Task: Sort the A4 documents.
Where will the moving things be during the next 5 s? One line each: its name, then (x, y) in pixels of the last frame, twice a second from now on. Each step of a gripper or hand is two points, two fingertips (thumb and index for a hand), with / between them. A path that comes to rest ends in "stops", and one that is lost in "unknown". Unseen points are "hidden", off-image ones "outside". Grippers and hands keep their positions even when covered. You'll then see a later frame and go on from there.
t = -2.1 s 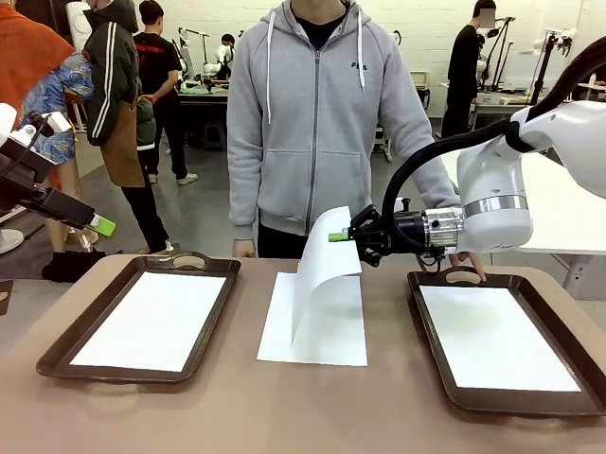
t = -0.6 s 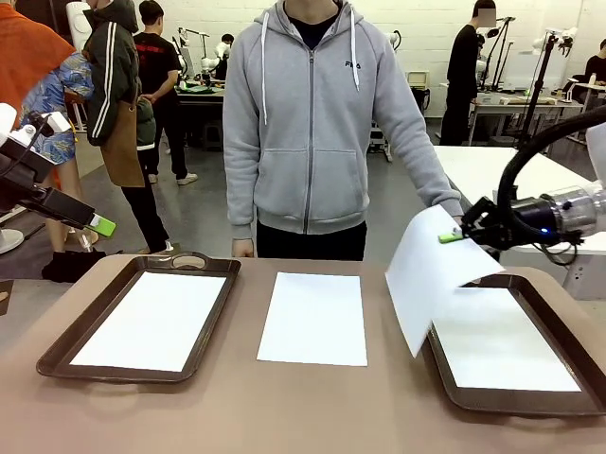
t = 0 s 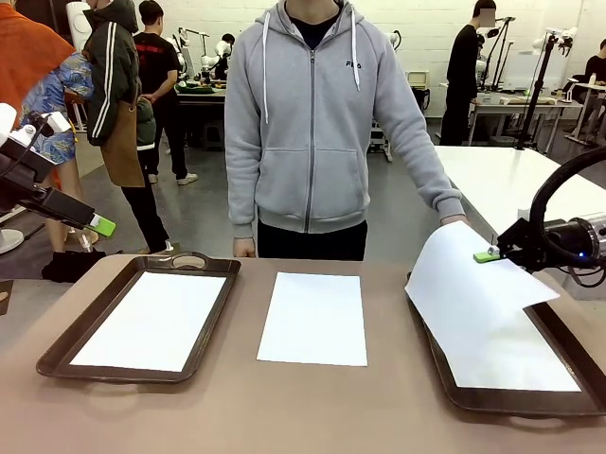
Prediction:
white A4 paper sheet: (466, 292) (462, 304) (475, 314) (485, 321) (490, 325) (492, 327) (494, 329) stops
hand on the right: (458, 245)/(482, 262) (457, 246)/(481, 261) (457, 252)/(483, 260) (458, 253)/(485, 262) (445, 250)/(469, 258) (423, 243)/(441, 251) (402, 237)/(414, 243) (385, 244)/(393, 250) (366, 255)/(373, 260) stops
robot's right gripper: (477, 261)/(477, 261) (474, 280)/(474, 280) (493, 295)/(493, 295) (504, 305)/(504, 305) (506, 307)/(506, 307) (512, 314)/(505, 306) (523, 318)/(506, 300) (542, 315)/(513, 289) stops

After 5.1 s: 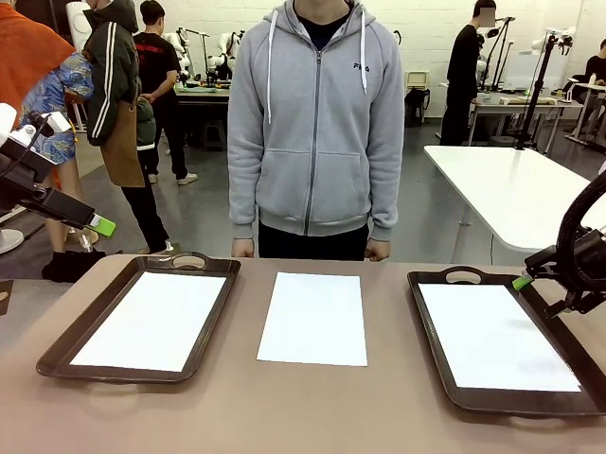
white A4 paper sheet: (314, 319) (314, 319) (314, 319) (314, 319) (314, 319) (314, 319) (314, 319) (314, 319) (313, 320) (315, 301) (321, 274)
hand on the left: (252, 256)/(246, 258) (252, 256)/(246, 258) (252, 256)/(246, 258) (253, 256)/(246, 258) (253, 256)/(247, 258) (254, 256)/(248, 258) (260, 254)/(254, 256) (268, 259)/(264, 267) (275, 270)/(273, 276) (281, 249)/(276, 255) (285, 230)/(279, 235)
hand on the right: (365, 255)/(372, 260) (365, 256)/(371, 260) (365, 256)/(371, 260) (365, 256)/(371, 260) (365, 256)/(372, 260) (365, 255)/(371, 259) (360, 248)/(365, 256) (350, 259)/(359, 269) (348, 266)/(357, 274) (348, 251)/(357, 256) (351, 234)/(360, 238)
robot's right gripper: (546, 313)/(516, 287) (546, 313)/(516, 287) (546, 313)/(516, 287) (597, 299)/(570, 283) outside outside outside (596, 242)/(600, 260) stops

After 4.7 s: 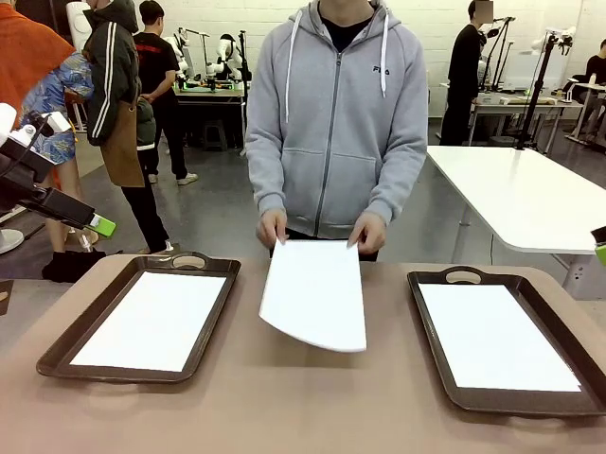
white A4 paper sheet: (315, 294) (325, 260) (337, 231) (335, 227) (329, 224) (336, 226) (345, 224) (341, 220) (341, 221) (342, 222) (337, 222)
hand on the left: (283, 241)/(277, 246) (286, 222)/(280, 228) (288, 204)/(285, 213) (243, 217)/(234, 232) (197, 233)/(177, 253) (192, 237)/(169, 256) (198, 235)/(176, 255) stops
hand on the right: (348, 245)/(357, 249) (353, 227)/(362, 231) (357, 212)/(366, 216) (360, 209)/(369, 213) (363, 206)/(373, 211) (367, 207)/(378, 212) (371, 203)/(382, 208) (366, 199)/(378, 204) stops

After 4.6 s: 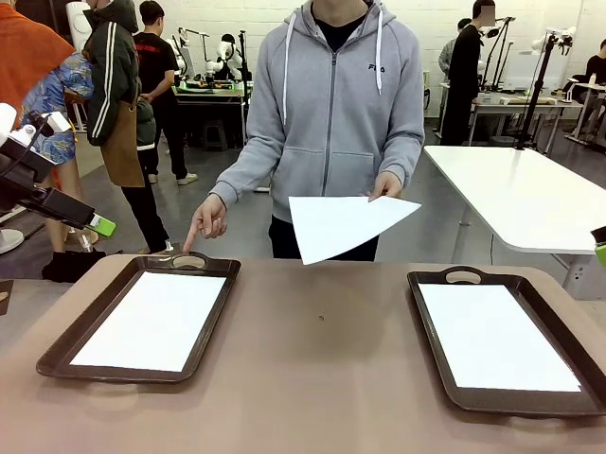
white A4 paper sheet: (342, 222) (335, 222) (329, 221) (321, 218) (321, 218) (320, 217) (321, 215) (318, 214) stops
hand on the left: (205, 232)/(185, 253) (200, 232)/(179, 254) (194, 233)/(174, 255) (188, 234)/(167, 254) (184, 234)/(163, 256) (184, 235)/(163, 257) (185, 236)/(164, 257) stops
hand on the right: (369, 201)/(381, 205) (365, 200)/(376, 205) (360, 199)/(371, 204) (354, 199)/(366, 203) stops
robot's left gripper: (109, 230)/(86, 225) (109, 230)/(86, 225) (109, 230)/(86, 225) (113, 223)/(89, 222) (154, 205)/(130, 227) (207, 193)/(195, 228) (228, 193)/(223, 231) (250, 190)/(247, 231) (270, 194)/(266, 236) (287, 193)/(283, 235) (290, 199)/(288, 226)

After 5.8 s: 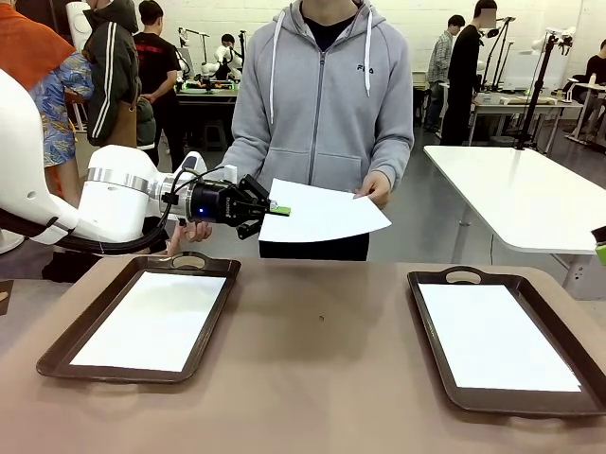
white A4 paper sheet: (318, 211) (316, 223) (289, 235) (294, 236) (293, 248) (282, 266) (242, 278) (195, 295) (178, 302) (161, 307) (160, 310)
hand on the right: (354, 197)/(366, 201) (354, 192)/(366, 200) (356, 183)/(365, 208) (362, 220)/(369, 233) (362, 251)/(368, 255) (358, 257)/(365, 261) stops
robot's left gripper: (290, 212)/(290, 214) (289, 212)/(289, 213) (288, 213)/(288, 213) (288, 213)/(288, 213) (288, 214)/(288, 215) (280, 239)/(280, 239) (232, 253)/(232, 253) (189, 271)/(189, 271) (159, 280)/(158, 280) (141, 283)/(141, 284) (137, 294)/(137, 294)

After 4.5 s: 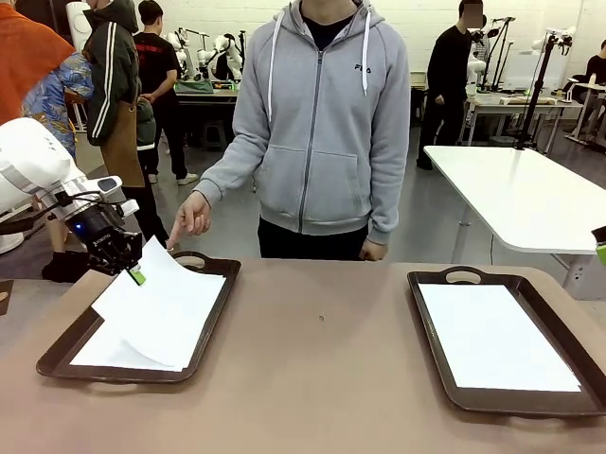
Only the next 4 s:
robot's left gripper: (141, 283)/(141, 284) (137, 294)/(137, 294) (132, 297)/(131, 297) (137, 302)/(136, 302) (140, 300)/(123, 305) (140, 291)/(105, 300) stops

